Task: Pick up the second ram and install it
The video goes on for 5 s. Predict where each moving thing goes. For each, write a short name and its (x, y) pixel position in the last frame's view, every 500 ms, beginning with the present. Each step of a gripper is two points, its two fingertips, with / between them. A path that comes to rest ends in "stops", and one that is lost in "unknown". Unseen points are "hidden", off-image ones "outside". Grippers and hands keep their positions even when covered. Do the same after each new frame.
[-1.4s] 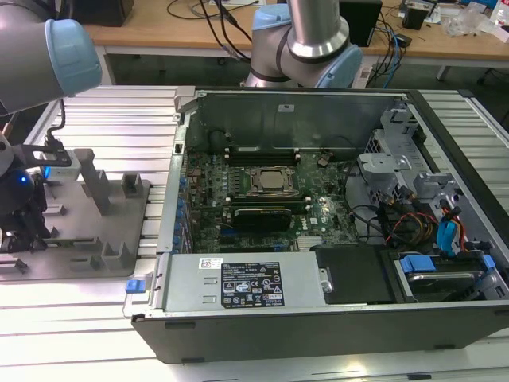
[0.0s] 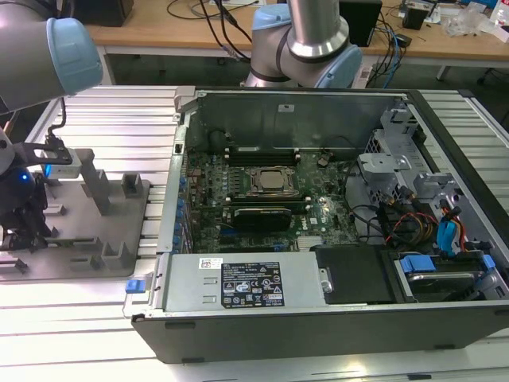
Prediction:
gripper: (36, 253)/(33, 262) (35, 256)/(34, 259) (34, 257)/(33, 260) (34, 257)/(34, 260) (34, 258)/(34, 258) (35, 258)/(35, 258) (34, 257)/(34, 257) (33, 257)/(33, 257) (32, 255)/(32, 255) (30, 253)/(30, 253) (28, 251)/(28, 251)

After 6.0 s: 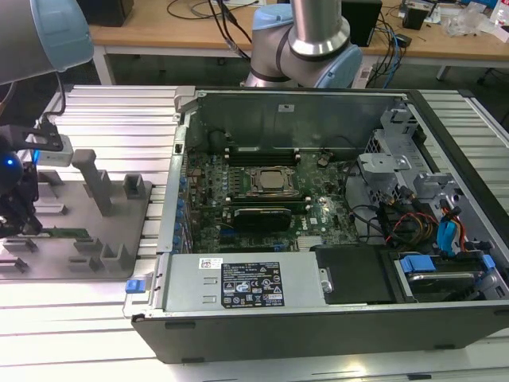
green RAM stick: (44, 233) (42, 231) (40, 230) (37, 226) (34, 223) (31, 218) (27, 213) (23, 208) (19, 202) (15, 196) (10, 190)
gripper: (26, 248)/(26, 248) (24, 247)/(24, 247) (22, 244)/(22, 244) (19, 240)/(19, 240) (16, 237)/(16, 237) (13, 234)/(13, 234) (10, 230)/(10, 230) (5, 224)/(5, 224) outside outside outside

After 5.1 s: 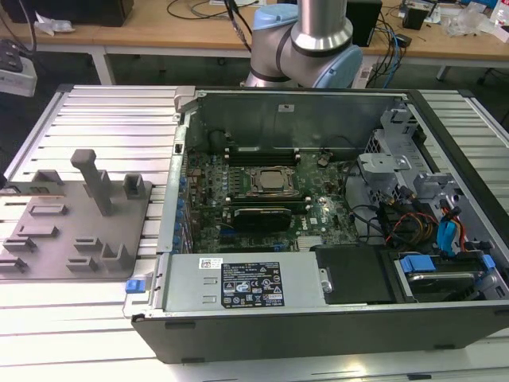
green RAM stick: (10, 189) (6, 183) (3, 178) (1, 173) (0, 169) (0, 165) (0, 162) (0, 158) (0, 155) (0, 152) (0, 149)

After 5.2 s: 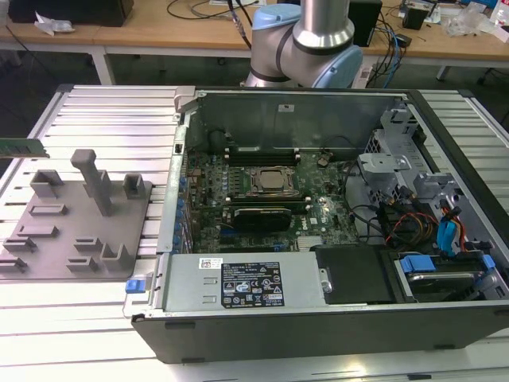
green RAM stick: (0, 148) (1, 148) (10, 148) (22, 148) (32, 148) (45, 148) (61, 147) (87, 147) (108, 147) (126, 147) (146, 147)
gripper: outside outside outside (3, 162)/(3, 162) (15, 162)/(15, 162) (27, 162)/(27, 162) (42, 162)/(42, 162) (74, 161)/(74, 161) (96, 161)/(96, 161) (116, 161)/(116, 161) (131, 160)/(131, 160)

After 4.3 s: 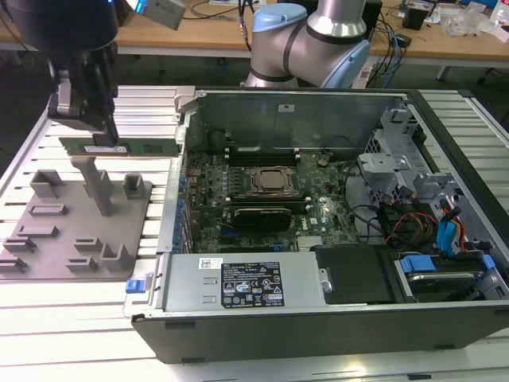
green RAM stick: (118, 147) (138, 147) (157, 147) (182, 147) (205, 148) (224, 150) (243, 152) (261, 155) (273, 157) stops
gripper: (106, 161)/(106, 161) (126, 160)/(126, 160) (141, 160)/(141, 160) (169, 160)/(169, 160) (197, 160)/(197, 160) (221, 159)/(221, 159) (243, 159)/(243, 159) (257, 162)/(257, 162) (259, 169)/(259, 169) stops

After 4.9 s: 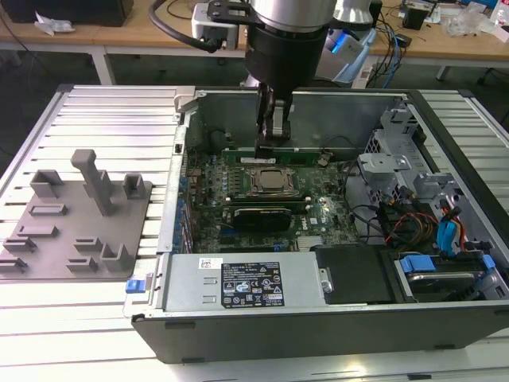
green RAM stick: (271, 159) (270, 156) (269, 153) (267, 151) (266, 150) (267, 156) (268, 162) (268, 167) (268, 173) (267, 177) (267, 178)
gripper: (258, 169)/(258, 169) (257, 166)/(257, 166) (256, 163)/(256, 163) (255, 161)/(255, 161) (255, 160)/(255, 160) (255, 168)/(255, 168) (255, 171)/(255, 171) (256, 176)/(256, 176) (256, 182)/(256, 182) (256, 186)/(256, 186) (256, 186)/(256, 186)

